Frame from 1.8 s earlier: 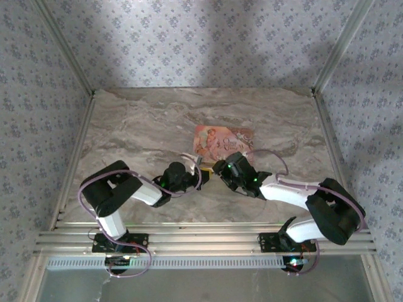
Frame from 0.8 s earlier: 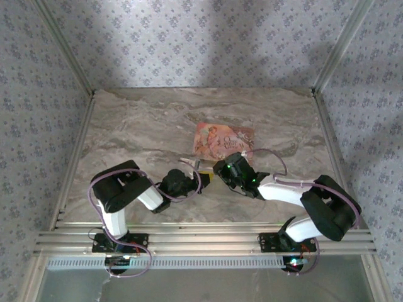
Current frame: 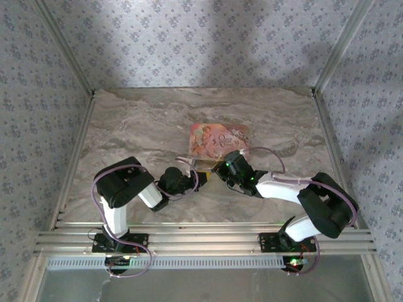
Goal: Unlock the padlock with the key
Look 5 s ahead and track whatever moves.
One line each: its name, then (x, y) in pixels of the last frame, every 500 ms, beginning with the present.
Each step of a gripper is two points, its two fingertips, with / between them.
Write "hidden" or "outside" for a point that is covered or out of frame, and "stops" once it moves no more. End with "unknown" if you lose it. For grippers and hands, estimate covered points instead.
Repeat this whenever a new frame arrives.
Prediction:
pink book-shaped box: (219, 145) (217, 145) (215, 144) (215, 143) (215, 142) (215, 142) (215, 142) (215, 142) (215, 140) (213, 138) (206, 141)
small key with blue head: (212, 171) (210, 171) (210, 171) (210, 169) (210, 167) (210, 166) (210, 166) (210, 165) (209, 164) (206, 164) (201, 167)
robot's left gripper: (209, 173)/(209, 173) (209, 173)/(209, 173) (209, 173)/(209, 173) (207, 172)/(208, 172) (201, 171)/(204, 169) (204, 174)/(205, 172) (206, 172)/(207, 170) (207, 171)/(207, 171) (206, 168)/(206, 168) (203, 168)/(203, 168) (196, 173)/(201, 171)
robot's right gripper: (216, 168)/(216, 168) (214, 169)/(220, 175) (213, 168)/(217, 174) (214, 169)/(214, 169) (213, 169)/(213, 169) (212, 168)/(212, 168) (212, 168)/(212, 168) (212, 168)/(212, 168) (210, 166)/(210, 166) (207, 165)/(207, 165) (202, 169)/(202, 169)

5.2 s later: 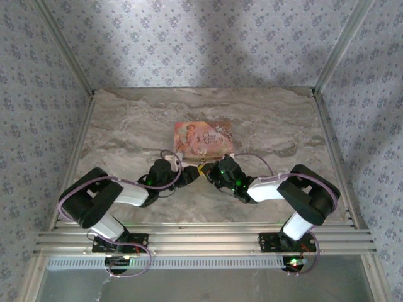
small key with blue head: (200, 167) (202, 167) (203, 169) (203, 169) (203, 169) (203, 169) (203, 169) (204, 169) (206, 173) stops
robot's left gripper: (196, 174)/(201, 171) (199, 173)/(202, 169) (196, 169)/(197, 165) (197, 171)/(199, 167) (198, 171)/(199, 168) (199, 171)/(200, 169) (199, 173)/(200, 171) (200, 172)/(200, 172) (203, 178)/(204, 178) (203, 179)/(203, 180) (200, 177)/(201, 177)
robot's right gripper: (201, 169)/(201, 169) (203, 168)/(203, 168) (203, 170)/(203, 170) (203, 170)/(203, 170) (204, 170)/(204, 170) (204, 170)/(204, 170) (204, 170)/(204, 170) (204, 170)/(204, 170) (207, 177)/(207, 177) (211, 168)/(216, 174) (216, 168)/(222, 177)

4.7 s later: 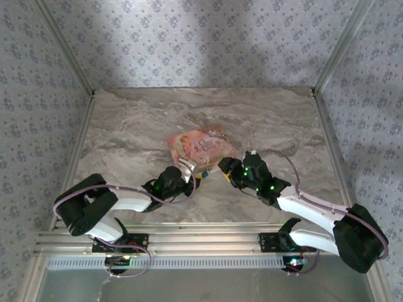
pink book-shaped box: (202, 150) (201, 149) (200, 149) (198, 148) (195, 147) (193, 147) (194, 147) stops
small key with blue head: (205, 174) (204, 174) (202, 175) (201, 174) (199, 173) (196, 172) hidden hidden hidden (200, 172) (201, 171)
robot's right gripper: (218, 164)/(224, 172) (211, 170)/(218, 179) (203, 171)/(209, 179) (201, 172)/(207, 179) (199, 171)/(205, 177) (197, 171)/(199, 174) (196, 169)/(198, 171) (198, 169)/(200, 172) (200, 171)/(202, 173) (200, 162)/(208, 171) (205, 167)/(211, 175)

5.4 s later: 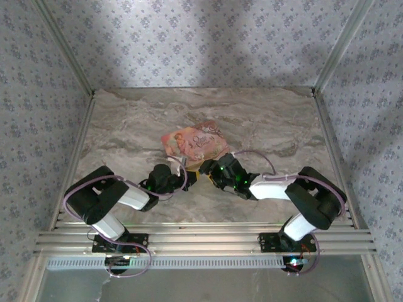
small key with blue head: (200, 170) (200, 170) (198, 169) (196, 167) (195, 166) (194, 166) (193, 165) (193, 165) (194, 164) (195, 164) (196, 171)
robot's left gripper: (198, 173)/(198, 173) (198, 173)/(198, 173) (198, 173)/(198, 173) (192, 171)/(197, 172) (181, 174)/(185, 172) (188, 177)/(191, 174) (188, 173)/(190, 170) (190, 170)/(191, 168) (191, 168)/(192, 168) (192, 168)/(192, 168) (194, 177)/(195, 177)
robot's right gripper: (202, 166)/(208, 174) (200, 167)/(206, 174) (199, 167)/(201, 170) (198, 166)/(198, 166) (199, 165)/(199, 165) (197, 165)/(197, 165) (197, 165)/(197, 165) (197, 164)/(197, 164) (197, 164)/(197, 164) (197, 163)/(197, 163) (199, 171)/(199, 171)

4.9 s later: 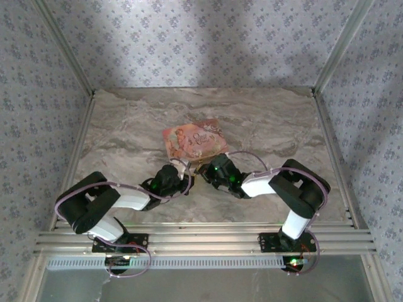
pink book-shaped box: (196, 142) (195, 144) (201, 147) (204, 148) (206, 149) (207, 150) (211, 148) (212, 148) (212, 147) stops
small key with blue head: (196, 171) (197, 172) (203, 178) (208, 176) (213, 178) hidden hidden (223, 175) (223, 172) (225, 167) (229, 166)
robot's left gripper: (194, 177)/(195, 177) (192, 175)/(198, 178) (182, 169)/(189, 171) (175, 169)/(182, 170) (174, 170)/(182, 170) (176, 172)/(184, 172) (177, 169)/(184, 169) (178, 160)/(185, 161) stops
robot's right gripper: (199, 170)/(199, 170) (199, 172)/(199, 172) (205, 175)/(205, 175) (210, 174)/(210, 174) (214, 174)/(214, 174) (217, 170)/(217, 170) (226, 171)/(226, 171) (226, 170)/(226, 170) (226, 169)/(226, 169) (228, 163)/(228, 163) (232, 165)/(232, 165)

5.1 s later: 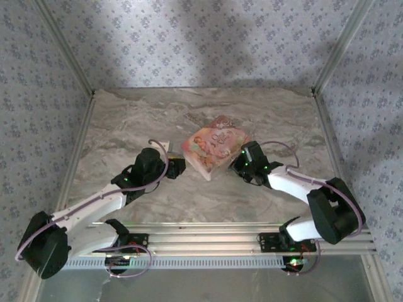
pink book-shaped box: (215, 147) (218, 147) (219, 147) (221, 148) stops
small key with blue head: (230, 166) (234, 164) (239, 164) (241, 164) (244, 164) (245, 160) (247, 156) (231, 155) (177, 158) (159, 161) (157, 163)
robot's left gripper: (176, 159)/(184, 160) (168, 153)/(178, 155) (168, 156)/(177, 157) (167, 156)/(177, 157) (166, 156)/(176, 157) (166, 158)/(176, 159) (165, 159)/(175, 160) (141, 151)/(164, 151) (130, 159)/(153, 157) (128, 167)/(151, 164) (126, 165)/(149, 162)
robot's right gripper: (233, 166)/(233, 166) (238, 160)/(238, 160) (241, 162)/(241, 162) (245, 159)/(245, 159) (248, 160)/(248, 160) (248, 156)/(248, 156) (250, 153)/(250, 153) (243, 148)/(243, 148) (172, 151)/(172, 151) (161, 158)/(163, 158) (156, 148)/(165, 148)

